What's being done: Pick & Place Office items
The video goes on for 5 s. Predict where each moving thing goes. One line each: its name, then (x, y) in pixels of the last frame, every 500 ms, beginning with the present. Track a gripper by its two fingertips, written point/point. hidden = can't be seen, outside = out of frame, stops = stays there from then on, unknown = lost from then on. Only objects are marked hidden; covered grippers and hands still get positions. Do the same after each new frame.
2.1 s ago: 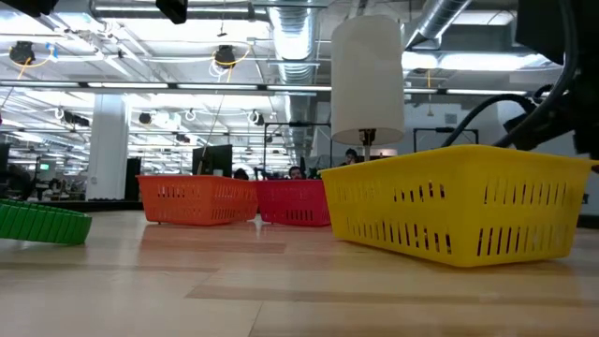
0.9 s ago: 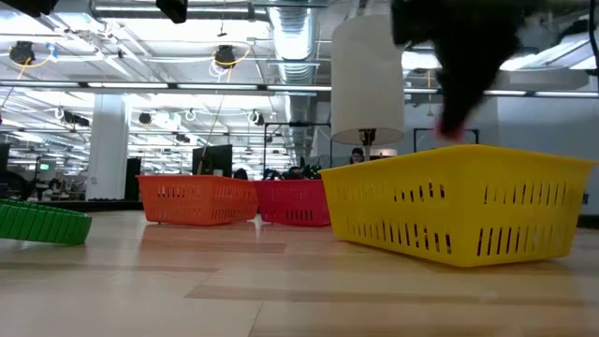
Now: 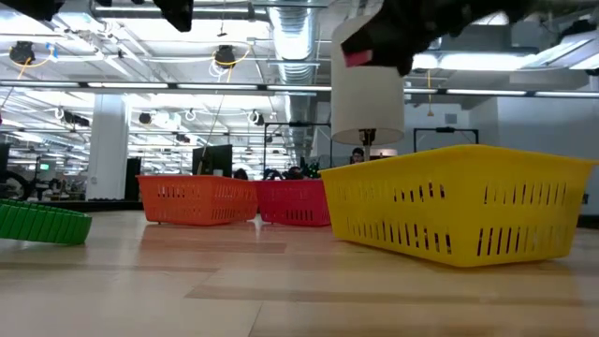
small pink plug adapter: (358, 54) (335, 49) (321, 44) (319, 39) (318, 34) (318, 32) (317, 32) (316, 33) (317, 30) (314, 32) (303, 34)
robot's left gripper: outside (273, 26)/(273, 33) (304, 30)/(308, 49) (305, 25)/(309, 53) (315, 19)/(318, 46) (320, 23)/(323, 49) (322, 15)/(325, 38) (322, 16)/(326, 37) (327, 18)/(329, 30) (324, 21)/(326, 33) (310, 30)/(313, 41)
robot's right gripper: (343, 50)/(344, 60) (314, 41)/(313, 56) (308, 33)/(307, 50) (306, 19)/(305, 38) (306, 18)/(304, 36) (305, 16)/(304, 35) (305, 16)/(304, 34) (305, 16)/(304, 35) (305, 14)/(304, 33) (306, 15)/(304, 39) (307, 28)/(307, 54)

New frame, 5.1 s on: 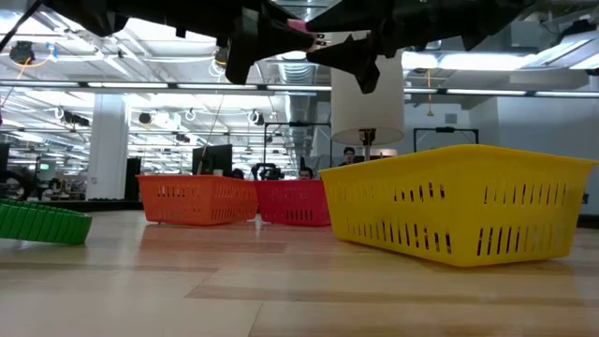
small pink plug adapter: (300, 35) (265, 60) (249, 74) (243, 50) hidden hidden hidden hidden hidden hidden hidden
robot's left gripper: (306, 30)/(310, 40) (266, 53)/(275, 61) (240, 83)/(252, 83) (264, 28)/(268, 18) (207, 130)/(207, 125) (199, 180)/(200, 181) (198, 184)/(199, 186) (211, 144)/(213, 141) (201, 98)/(197, 85) (200, 83)/(193, 67) (200, 82)/(194, 66)
robot's right gripper: (308, 28)/(307, 55) (311, 39)/(311, 66) (313, 46)/(314, 73) (313, 45)/(314, 73) (313, 45)/(313, 73) (313, 45)/(313, 73) (313, 46)/(313, 73) (312, 44)/(313, 72) (313, 45)/(313, 73) (313, 47)/(314, 74) (330, 32)/(323, 64)

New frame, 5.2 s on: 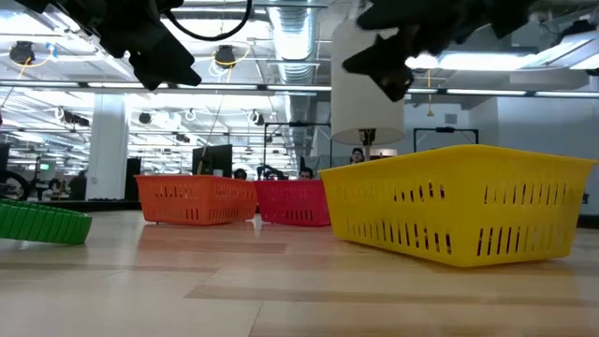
green wristwatch: (39, 222) (39, 222) (39, 222) (39, 222) (37, 221) (57, 196) (204, 33) (233, 8) (256, 5) (277, 3) (291, 9)
robot's left gripper: (200, 82)/(194, 66) (199, 79)/(192, 61) (121, 83)/(85, 50) (65, 122)/(18, 89) (44, 228)/outside (16, 223)/(14, 223) (214, 3)/(214, 3) outside outside outside outside
robot's right gripper: (357, 28)/(344, 65) (427, 40)/(407, 89) (418, 47)/(400, 92) (380, 23)/(368, 69) (379, 27)/(366, 73) (383, 29)/(364, 70) (340, 11)/(324, 29) outside outside outside outside

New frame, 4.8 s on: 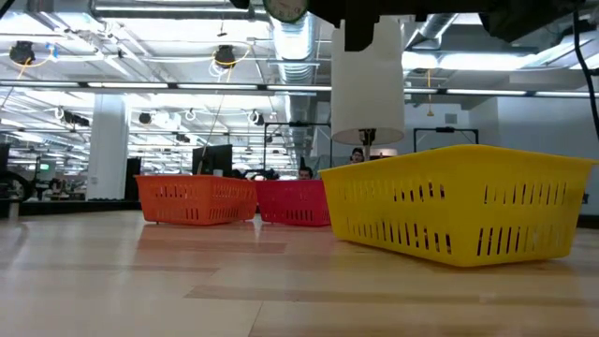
green wristwatch: (287, 5) (299, 17) (371, 40) (480, 63) (464, 127) (381, 181) (388, 198) stops
robot's right gripper: outside outside (333, 18)/(334, 17) (441, 77)/(440, 78) (429, 118)/(427, 121) (424, 121)/(410, 136) (410, 96)/(394, 117) (438, 78)/(423, 111) (538, 41)/(507, 108) outside outside

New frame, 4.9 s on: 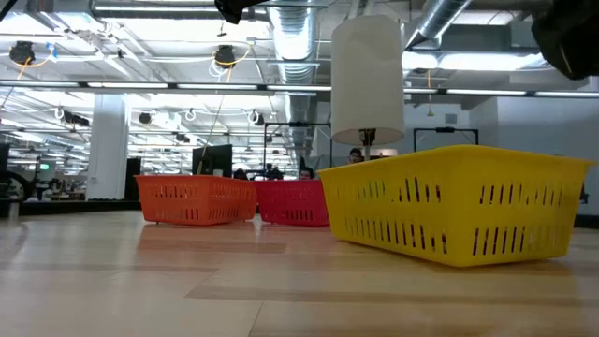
teal and white charger: hidden hidden hidden hidden hidden hidden hidden hidden (487, 10) (440, 7) (371, 9)
robot's left gripper: outside (310, 5)/outside (311, 7)/outside (311, 7)/outside (311, 7)/outside (311, 6)/outside (311, 6)/outside (311, 6)/outside (311, 5)/outside outside outside
robot's right gripper: outside outside outside outside outside outside outside outside outside outside (358, 10)/(356, 25)

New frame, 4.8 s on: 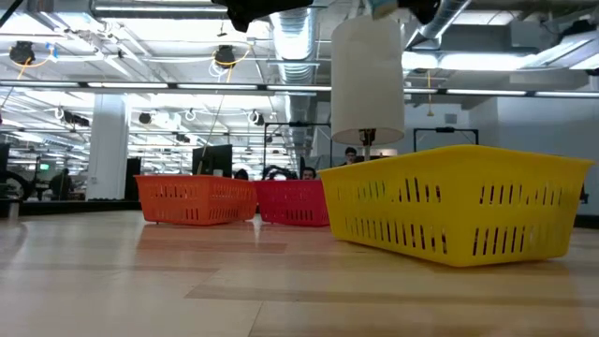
teal and white charger: (382, 4) (348, 20) hidden hidden (320, 2) (319, 1) (320, 0) (320, 0) (320, 0) (318, 6) (290, 39)
robot's left gripper: outside (319, 36)/(325, 14) (328, 21)/outside (332, 8)/outside (332, 7)/outside (332, 7)/outside (333, 2)/outside (333, 1)/outside (334, 0)/outside (333, 3)/outside (315, 57)/(322, 49)
robot's right gripper: outside/(372, 0) (341, 10)/(339, 24) outside outside/(311, 0) outside outside outside outside outside outside (418, 24)/(406, 45)

